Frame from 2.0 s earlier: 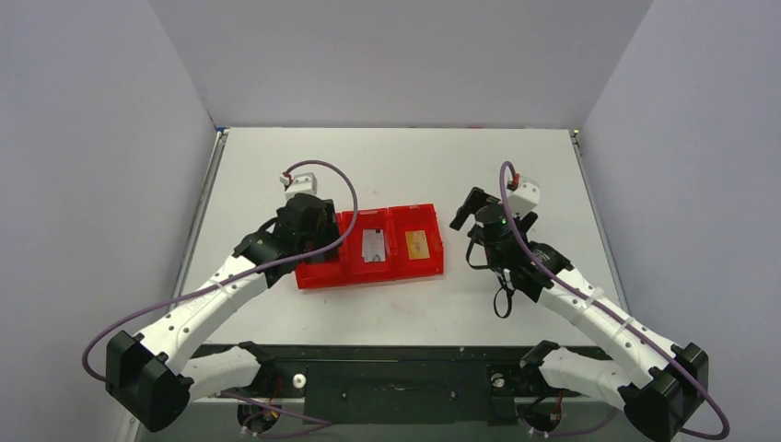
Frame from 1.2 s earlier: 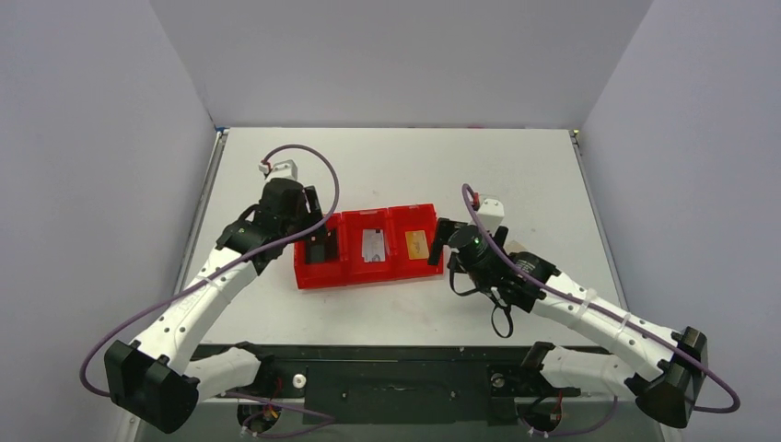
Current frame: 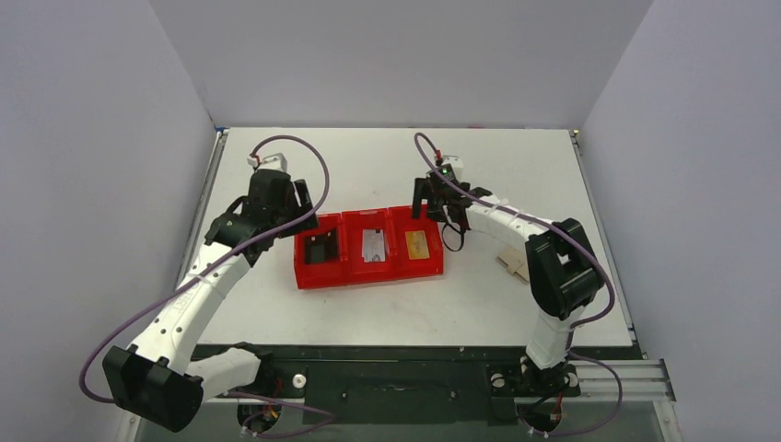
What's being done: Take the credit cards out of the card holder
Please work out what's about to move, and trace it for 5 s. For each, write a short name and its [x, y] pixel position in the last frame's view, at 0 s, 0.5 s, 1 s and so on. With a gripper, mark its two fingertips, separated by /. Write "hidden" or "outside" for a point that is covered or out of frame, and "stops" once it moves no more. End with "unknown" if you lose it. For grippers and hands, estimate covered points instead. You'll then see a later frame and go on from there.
red three-compartment tray: [369, 247] [336, 255] [298, 256] [279, 257] [275, 258] stops
tan card holder: [520, 260] hidden [520, 260] [520, 260] [520, 260] [520, 260] [520, 260] [510, 259] [466, 256] [483, 244] [484, 244]
robot's left gripper: [289, 223]/[315, 216] [284, 226]/[310, 219] [274, 226]/[300, 218] [268, 227]/[294, 218] [268, 221]/[293, 209] [317, 232]/[342, 226] [333, 231]/[357, 227] [332, 231]/[356, 227] [329, 233]/[353, 229] stops
robot's right gripper: [415, 214]/[446, 216] [368, 217]/[398, 213] [329, 210]/[359, 209] [308, 206]/[340, 206] [401, 156]/[437, 167] [518, 229]/[548, 255] [538, 247]/[560, 278] [505, 246]/[527, 267] [435, 261]/[463, 270] [469, 227]/[505, 236] [472, 230]/[507, 239]

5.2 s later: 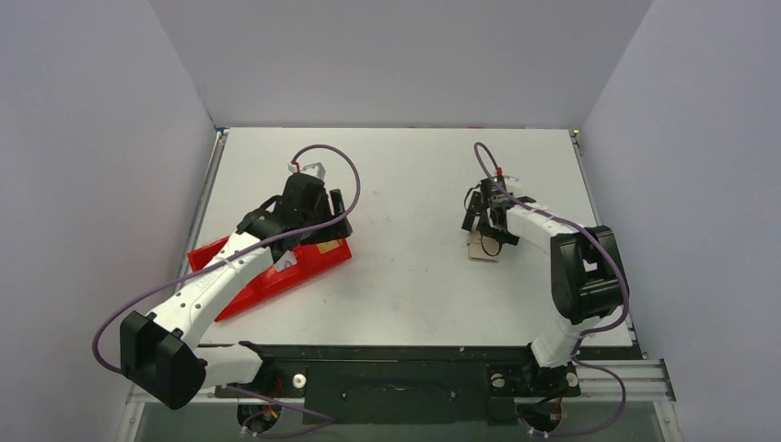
tan card holder: [484, 244] [453, 259] [421, 274] [412, 278] [406, 277] [399, 275] [399, 275] [399, 275] [399, 273] [398, 270] hidden
robot's left gripper: [326, 233]/[350, 229] [330, 238]/[354, 234] [347, 262]/[366, 260] [374, 267]/[389, 267] [396, 266]/[411, 268] [389, 267]/[403, 269] [391, 268]/[401, 270] [393, 268]/[395, 268] [376, 261]/[379, 261] [379, 257]/[381, 256] [344, 252]/[349, 250]
robot's right gripper: [471, 229]/[503, 239] [449, 243]/[469, 248] [398, 262]/[428, 269] [416, 268]/[433, 273] [412, 270]/[417, 272] [411, 270]/[413, 272] [410, 270]/[413, 272] [411, 270]/[413, 271] [411, 269]/[414, 270] [409, 268]/[431, 273] [380, 270]/[410, 265]

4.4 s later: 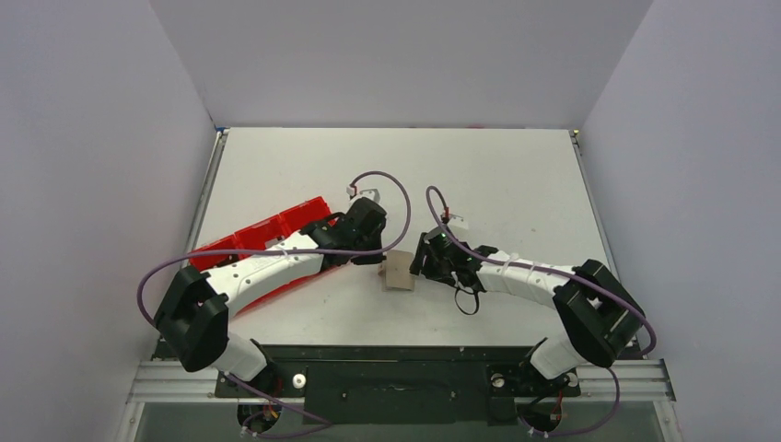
robot's left gripper: [380, 256]/[382, 256] [347, 256]/[352, 254] [336, 248]/[342, 246] [338, 249]/[343, 247] [346, 252]/[352, 250] [390, 258]/[395, 257] [395, 257]/[399, 257] [393, 270]/[401, 270] [402, 270]/[410, 269] [414, 265]/[422, 264] [423, 266]/[437, 265]
robot's right gripper: [411, 268]/[432, 274] [382, 270]/[412, 266] [381, 274]/[409, 266] [393, 275]/[403, 271] [409, 269]/[412, 269] [439, 270]/[441, 270] [444, 276]/[446, 276] [438, 272]/[441, 273] [435, 271]/[438, 272] [434, 273]/[440, 274] [448, 259]/[459, 263]

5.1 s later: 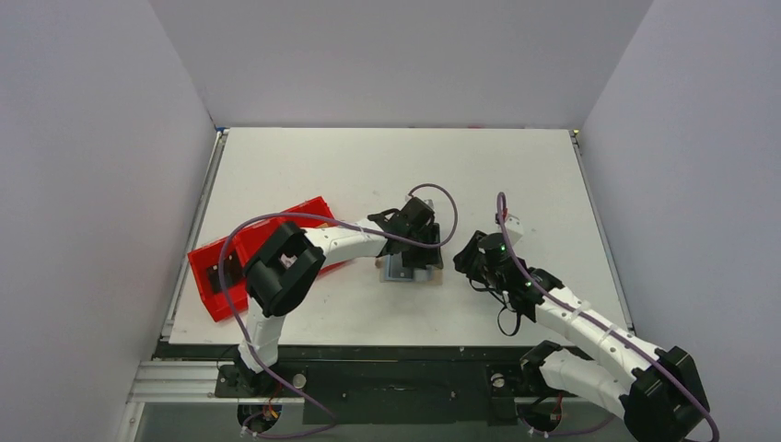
robot's left gripper: [426, 267]/[442, 266] [421, 256]/[439, 253] [386, 251]/[397, 249] [375, 265]/[376, 265] [373, 267]/[375, 266] [373, 267]/[375, 266] [373, 267]/[375, 267] [373, 267]/[375, 267] [374, 267]/[375, 267] [375, 267]/[378, 266] [393, 257]/[397, 255]
robot's right gripper: [456, 258]/[466, 262] [457, 258]/[468, 262] [414, 254]/[430, 256] [397, 269]/[419, 267] [392, 267]/[417, 266] [389, 266]/[415, 265] [389, 266]/[413, 264] [392, 264]/[411, 264] [396, 261]/[413, 265] stops

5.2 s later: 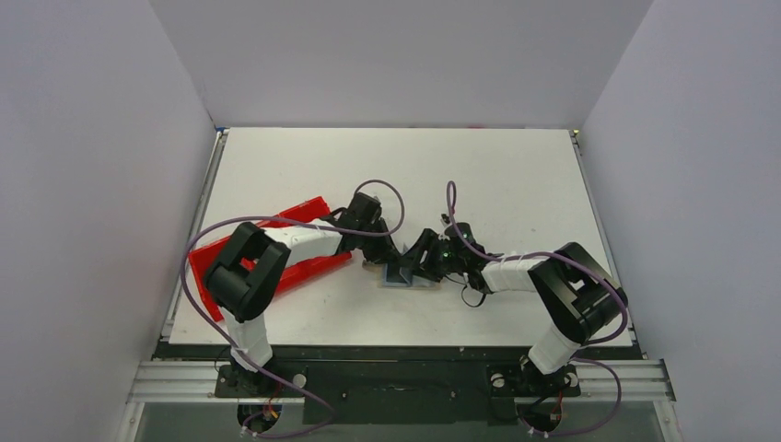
robot's left gripper: [399, 260]/[402, 259] [403, 262]/[405, 260] [415, 268]/[417, 267] [419, 269]/[422, 268] [410, 265]/[412, 264] stops
robot's right gripper: [397, 262]/[410, 269] [397, 261]/[416, 271] [414, 252]/[434, 259] [438, 258]/[448, 261] [432, 270]/[442, 272] [433, 270]/[437, 270] [431, 267]/[433, 268] [427, 265]/[429, 266] stops

